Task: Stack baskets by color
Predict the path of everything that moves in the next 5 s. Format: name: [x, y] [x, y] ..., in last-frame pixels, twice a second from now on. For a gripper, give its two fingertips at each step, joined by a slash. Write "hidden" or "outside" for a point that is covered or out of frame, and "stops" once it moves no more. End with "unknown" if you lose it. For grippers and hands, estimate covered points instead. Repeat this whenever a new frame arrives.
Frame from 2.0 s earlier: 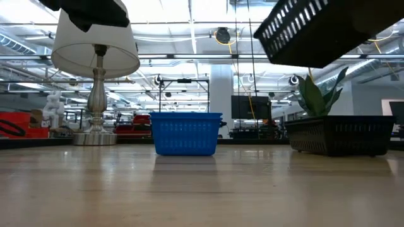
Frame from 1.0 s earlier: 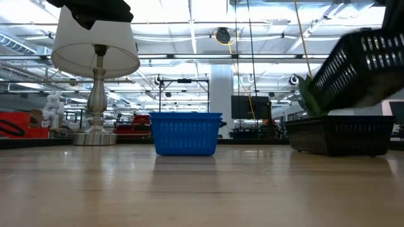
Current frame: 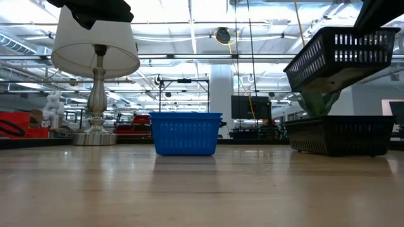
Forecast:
black plastic basket: [340, 59] [338, 70] [337, 81] [335, 92] [337, 101] [338, 109] [339, 114] stops
robot's right gripper: [354, 37]/[353, 37] [351, 63]/[351, 63] [348, 74]/[347, 74] [349, 75]/[348, 75] [350, 80]/[349, 80] [352, 87]/[349, 86] [357, 85]/[344, 82] [362, 86]/[356, 86] [353, 70]/[353, 70] [357, 89]/[357, 89] [344, 71]/[344, 71]

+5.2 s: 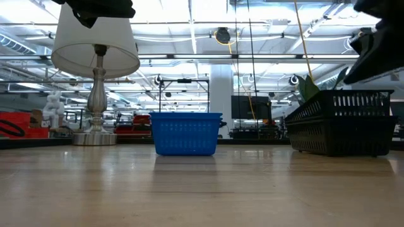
black plastic basket: [339, 114] [341, 128] stops
blue plastic basket: hidden hidden hidden hidden hidden hidden [386, 32] [326, 24] [294, 22] [266, 22] [255, 31]
robot's left gripper: [134, 13]/[131, 6] [134, 13]/[131, 6] [134, 13]/[131, 6] [132, 8]/outside [140, 2]/outside outside outside outside outside outside outside
robot's right gripper: [345, 79]/[345, 79] [349, 93]/[349, 93] outside/[402, 20] outside outside outside outside outside [312, 3]/[311, 3] [301, 2]/[300, 2] outside

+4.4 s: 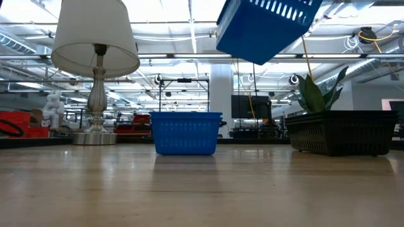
blue plastic basket: [268, 20] [257, 29] [245, 38] [224, 47] [195, 68] [183, 92] [183, 106] [182, 123] [182, 128] stops
robot's left gripper: outside outside [238, 11]/[238, 11] [198, 32]/[198, 32] [169, 56]/[169, 56] [165, 76]/[165, 76] [163, 89]/[162, 90] [173, 59]/[172, 58] [154, 6]/[154, 5] [129, 34]/[129, 34] [115, 60]/[115, 60]
robot's right gripper: [302, 2]/[301, 2] outside outside outside outside outside outside outside outside [303, 19]/[303, 19] [307, 58]/[307, 58]

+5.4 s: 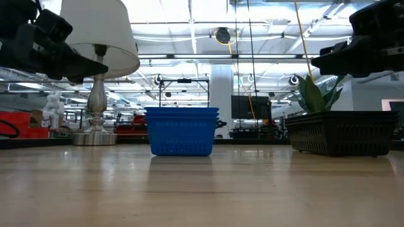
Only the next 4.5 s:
robot's left gripper: [107, 70]/[107, 69] [98, 47]/[98, 47] [91, 49]/[91, 49] [92, 50]/[92, 50] [93, 49]/[92, 48] stops
robot's right gripper: [313, 63]/[313, 63] [316, 50]/[316, 50] [322, 40]/[322, 40] [321, 55]/[321, 55] [320, 51]/[320, 51] [319, 46]/[319, 46] stops

